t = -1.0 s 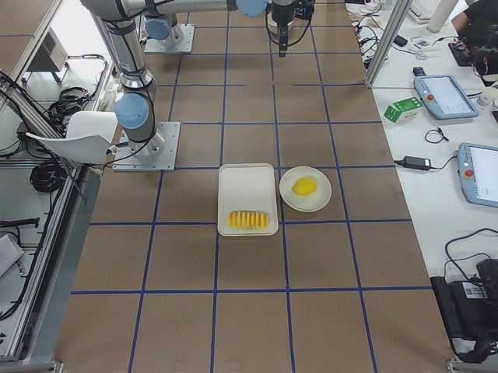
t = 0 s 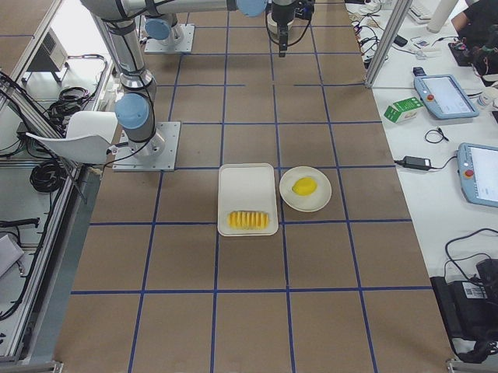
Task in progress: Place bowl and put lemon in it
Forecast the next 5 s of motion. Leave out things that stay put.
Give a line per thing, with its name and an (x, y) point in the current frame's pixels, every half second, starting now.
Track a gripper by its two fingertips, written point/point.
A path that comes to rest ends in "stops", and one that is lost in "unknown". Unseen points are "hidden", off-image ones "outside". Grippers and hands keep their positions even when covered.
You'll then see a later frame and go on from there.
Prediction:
yellow lemon: (304, 186) (304, 186) (304, 186) (304, 186) (304, 186) (304, 181) (303, 174) (302, 167) (297, 135) (291, 102) (287, 72)
small white bowl: (279, 23) (279, 23) (279, 23) (279, 23) (279, 23) (280, 23) (281, 23) (282, 23) (281, 40) (279, 58) (277, 74)
right gripper: (282, 57)/(282, 53) (287, 65)/(287, 60) (293, 87)/(293, 81) (301, 133)/(300, 124) (309, 179)/(307, 166) (311, 191)/(309, 177) (310, 183)/(308, 170) (309, 175)/(307, 163) (303, 143)/(302, 132) (296, 109)/(295, 99) (291, 80)/(290, 70)
left gripper: outside outside outside outside (282, 19)/(282, 15) (282, 19)/(282, 15) (282, 19)/(282, 15) (282, 19)/(282, 15) (279, 35)/(279, 31) (277, 52)/(277, 49) (275, 67)/(275, 63)

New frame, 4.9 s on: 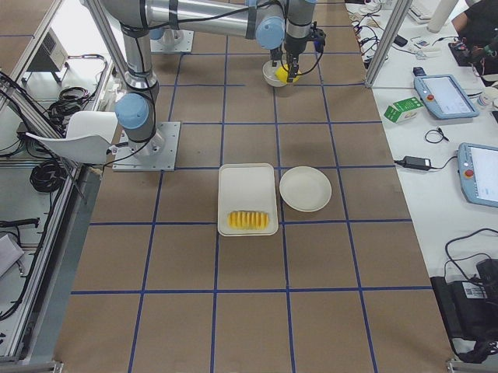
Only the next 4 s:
right gripper: (291, 82)/(290, 72) (291, 73)/(291, 63) (286, 73)/(286, 64) (280, 75)/(280, 65) (280, 77)/(280, 68) (282, 67)/(282, 60) (283, 55)/(283, 51) (280, 56)/(280, 52) (278, 56)/(278, 52)

